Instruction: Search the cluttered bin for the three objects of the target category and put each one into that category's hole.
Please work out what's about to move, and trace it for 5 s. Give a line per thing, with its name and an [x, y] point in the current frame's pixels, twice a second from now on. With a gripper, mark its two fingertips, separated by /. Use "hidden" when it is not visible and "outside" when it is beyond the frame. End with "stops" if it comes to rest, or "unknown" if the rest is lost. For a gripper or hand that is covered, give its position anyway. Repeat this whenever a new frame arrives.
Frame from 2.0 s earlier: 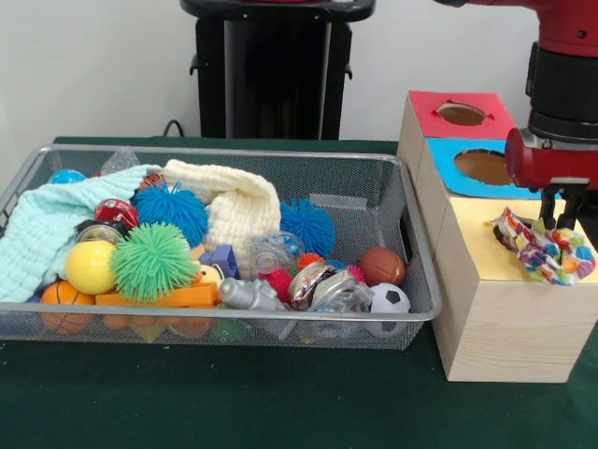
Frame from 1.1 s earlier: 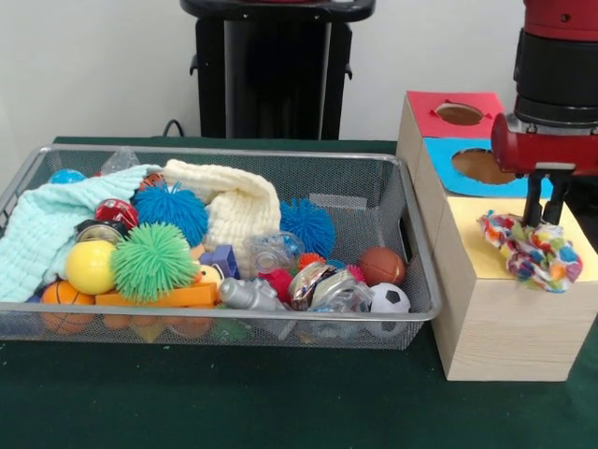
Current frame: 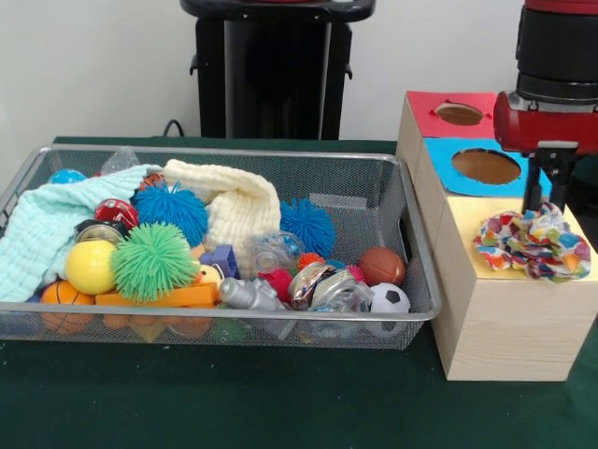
crumpled multicolored wrapping paper: [534, 243] [544, 242] [548, 241] [548, 241] [548, 241] [548, 241] [548, 242] [546, 244] [540, 245] stops
black two-finger robot gripper: [530, 215]/[553, 217] [518, 209]/[565, 212] [516, 206]/[571, 209] [534, 198]/[571, 201] [556, 187]/[572, 189] [563, 188]/[579, 191] [563, 211]/[578, 214] [551, 233]/[567, 235] [541, 237]/[557, 239] [533, 245]/[550, 247] [532, 250]/[548, 252]

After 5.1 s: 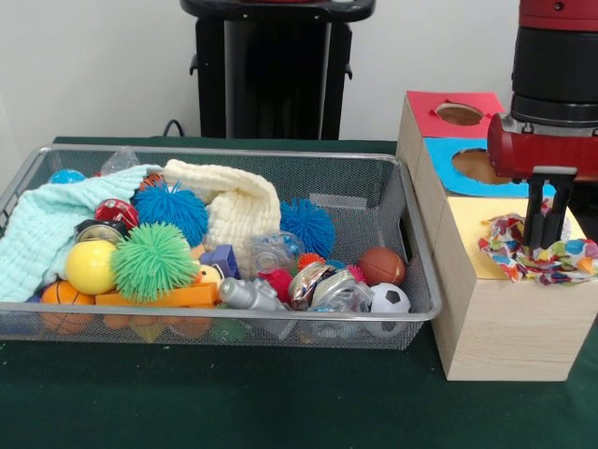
crumpled multicolored wrapping paper: [539, 248] [539, 249] [538, 249] [536, 248] [526, 245] [514, 240] [525, 225] [544, 226] [535, 228] [530, 236] [530, 236]
black two-finger robot gripper: [532, 251]/[548, 253] [533, 252]/[549, 254] [530, 251]/[547, 253] [525, 250]/[542, 252] [505, 250]/[522, 251] [481, 249]/[499, 251] [491, 236]/[507, 238] [522, 227]/[539, 229] [514, 239]/[531, 241] [504, 283]/[520, 285] [504, 283]/[520, 285]

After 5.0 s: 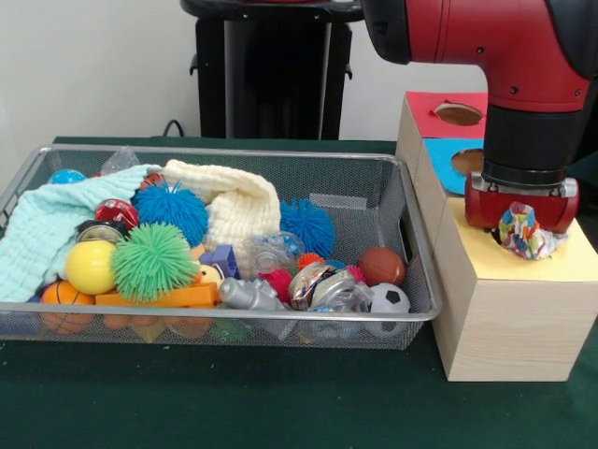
black two-finger robot gripper: [504, 283]/[520, 285] [506, 274]/[523, 276] [518, 243]/[534, 245] [536, 197]/[553, 199] [551, 166]/[567, 167] [549, 159]/[566, 161] [516, 188]/[533, 191] [489, 220]/[507, 222] [496, 231]/[514, 234] [508, 233]/[525, 236] [497, 260]/[514, 262]

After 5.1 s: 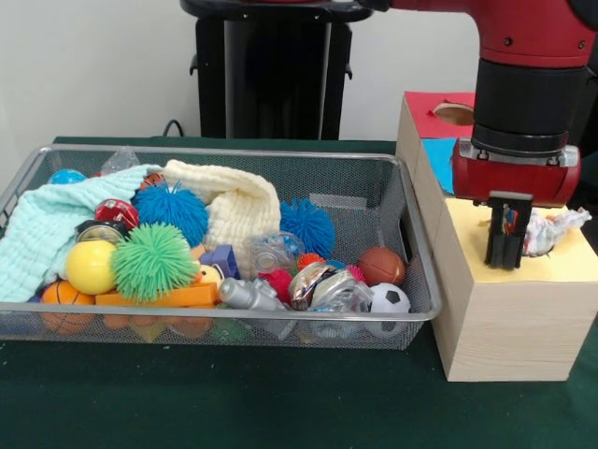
black two-finger robot gripper: [493, 267]/[510, 268] [495, 268]/[513, 270] [514, 258]/[532, 260] [525, 246]/[543, 248] [515, 250]/[532, 252] [508, 253]/[526, 254] [507, 251]/[525, 253] [503, 245]/[520, 247] [503, 232]/[520, 234] [511, 236]/[528, 238] [508, 256]/[525, 258]

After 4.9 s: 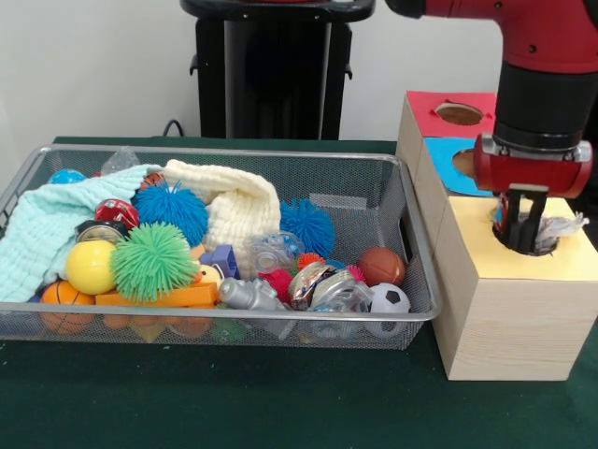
crumpled multicolored wrapping paper: [531, 236] [526, 247] [526, 254] [526, 254] [529, 253] [528, 252] [528, 252] [528, 252] [528, 254] hidden hidden
black two-finger robot gripper: [509, 252]/[526, 254] [505, 273]/[521, 275] [501, 278]/[518, 280] [504, 272]/[521, 274] [528, 229]/[544, 231] [552, 200]/[568, 203] [542, 208]/[558, 210] [528, 222]/[544, 225] [519, 238]/[536, 240] [506, 262]/[523, 265] [506, 264]/[523, 267]

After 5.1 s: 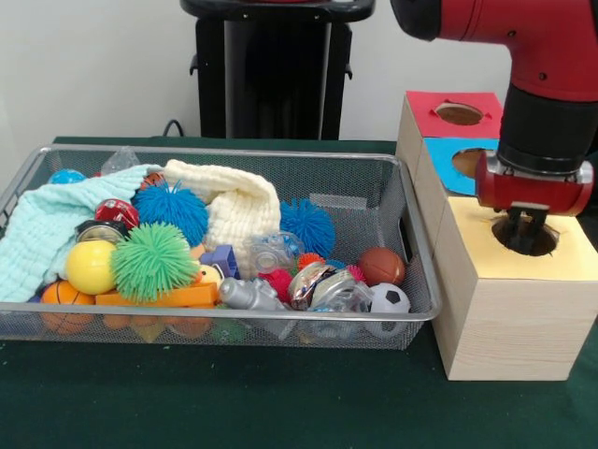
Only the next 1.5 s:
black two-finger robot gripper: [506, 264]/[523, 267] [543, 220]/[560, 221] [561, 166]/[577, 168] [481, 145]/[500, 147]

